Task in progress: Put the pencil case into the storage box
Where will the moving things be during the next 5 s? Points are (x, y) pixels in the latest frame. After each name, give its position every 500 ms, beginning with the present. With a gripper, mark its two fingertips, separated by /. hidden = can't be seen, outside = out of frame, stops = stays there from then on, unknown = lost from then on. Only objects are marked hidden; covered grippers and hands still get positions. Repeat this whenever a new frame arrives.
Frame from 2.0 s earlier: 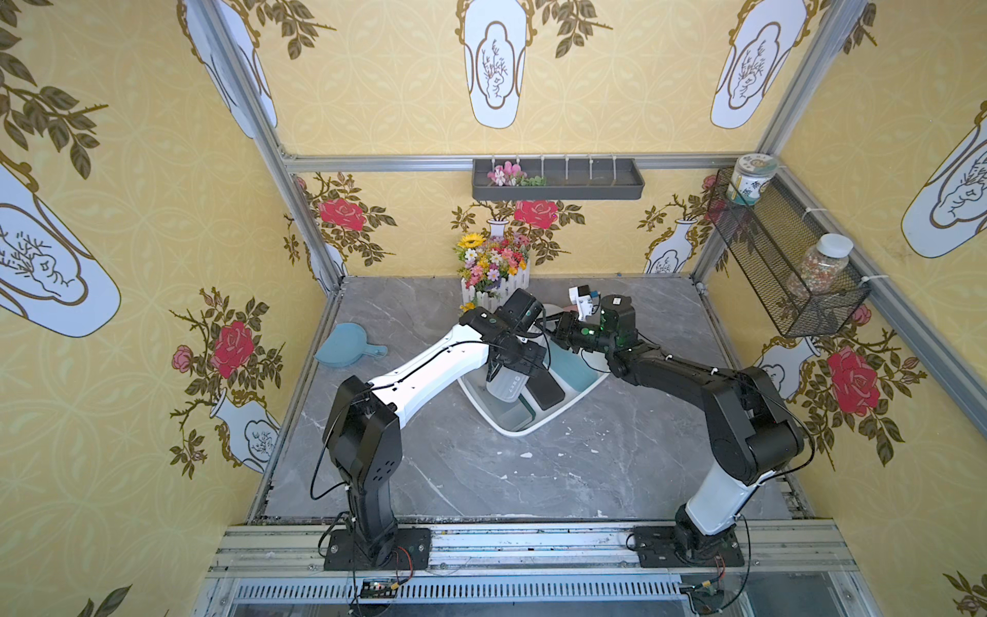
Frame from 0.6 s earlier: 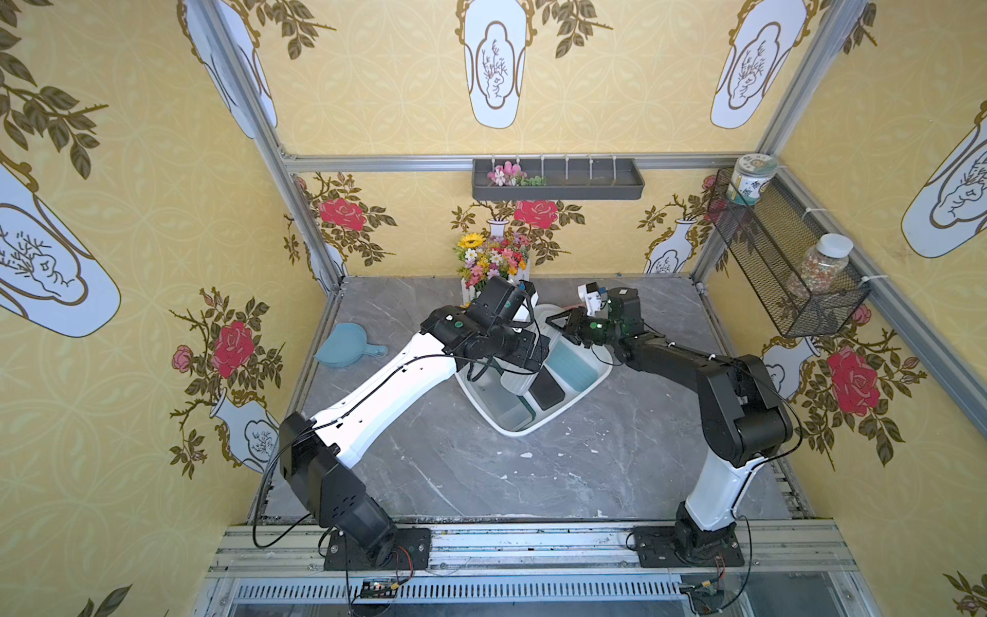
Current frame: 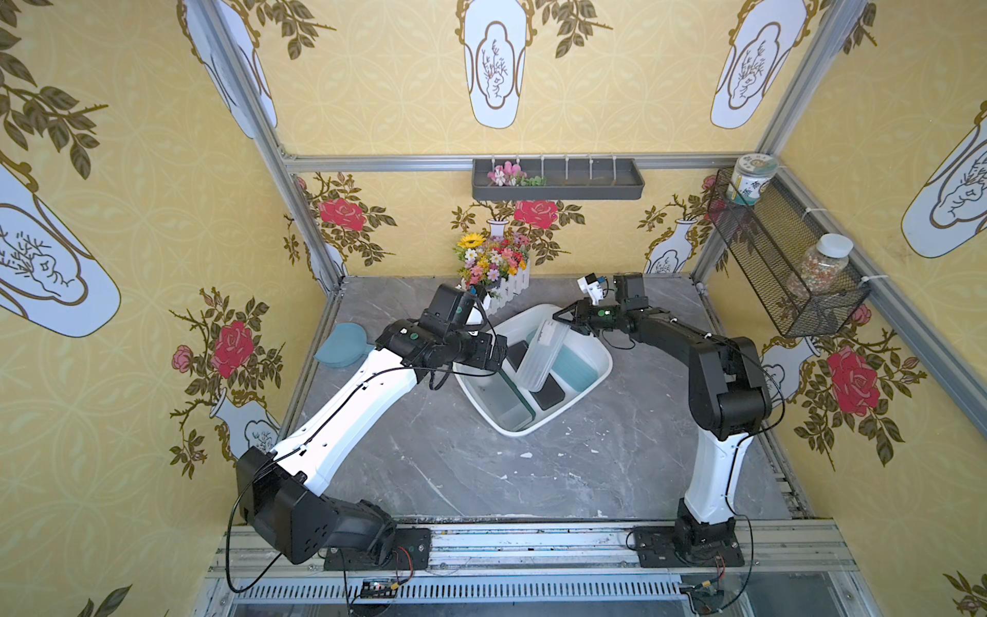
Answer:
translucent white pencil case: (540, 356) (542, 358) (542, 354) (553, 326) (557, 340) (541, 375) (537, 381) stops
robot's right gripper: (553, 316)/(556, 320) (549, 320)/(552, 323) (548, 319)/(551, 321) (563, 295)/(566, 298) (563, 307)/(567, 309) (536, 338)/(540, 339) (523, 349)/(528, 349) (509, 364)/(515, 363) (510, 360)/(531, 354) (516, 354)/(536, 348) (527, 369)/(539, 364)

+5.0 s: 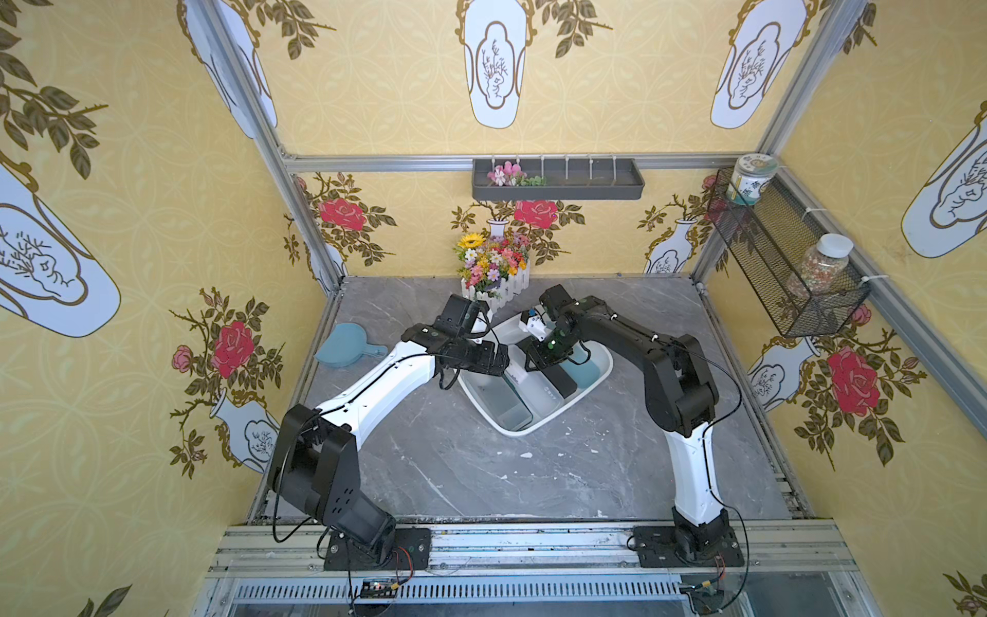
translucent white pencil case: (531, 384) (529, 384) (525, 386) (523, 386) (521, 383) (521, 383) (523, 381) (525, 376) (524, 367) stops
gray pencil case: (500, 398) (500, 398) (500, 398) (500, 398) (500, 398) (500, 398) (502, 395) (503, 386) (496, 371) (492, 362) (491, 361)
robot's left gripper: (472, 356)/(508, 362) (471, 359)/(507, 365) (470, 361)/(506, 367) (469, 363)/(505, 368) (457, 367)/(494, 361) (459, 393)/(494, 380) (471, 398)/(493, 388) (472, 385)/(491, 377) (467, 352)/(486, 346) (462, 353)/(489, 345) (436, 337)/(473, 328)
robot's right gripper: (527, 369)/(539, 364) (529, 374)/(537, 371) (522, 377)/(539, 370) (531, 354)/(551, 349) (571, 340)/(599, 339) (593, 341)/(617, 342) (594, 347)/(611, 348) (595, 361)/(611, 361) (587, 373)/(604, 374) (573, 371)/(607, 372) (608, 350)/(645, 358)

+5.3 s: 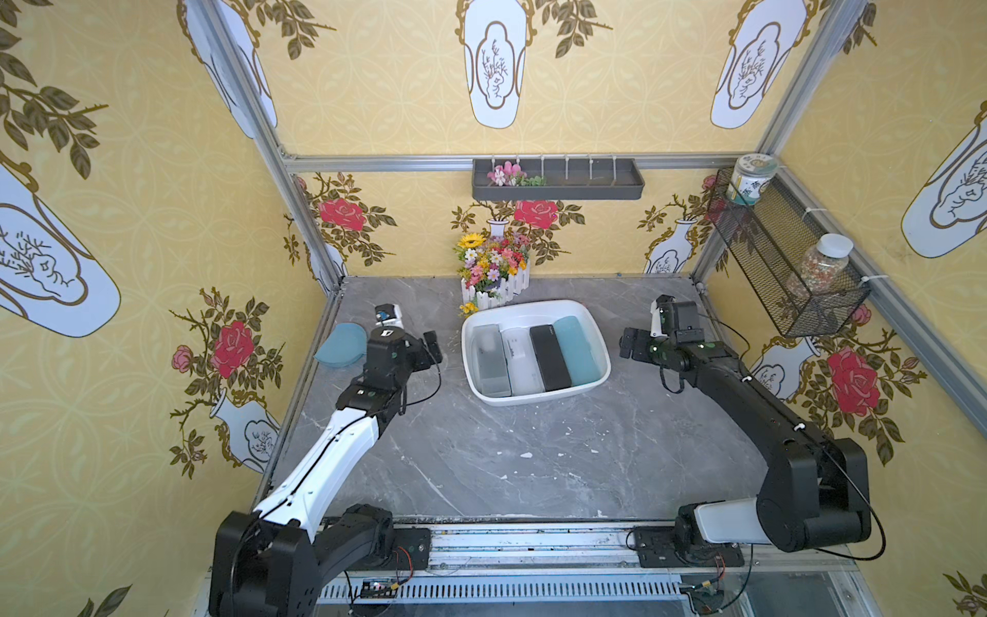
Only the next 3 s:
robot's left gripper: (395, 342)/(434, 334) (384, 365)/(422, 358) (379, 356)/(419, 353) (371, 380)/(410, 374) stops
robot's right gripper: (621, 342)/(657, 349) (633, 355)/(669, 360) (643, 374)/(680, 381) stops

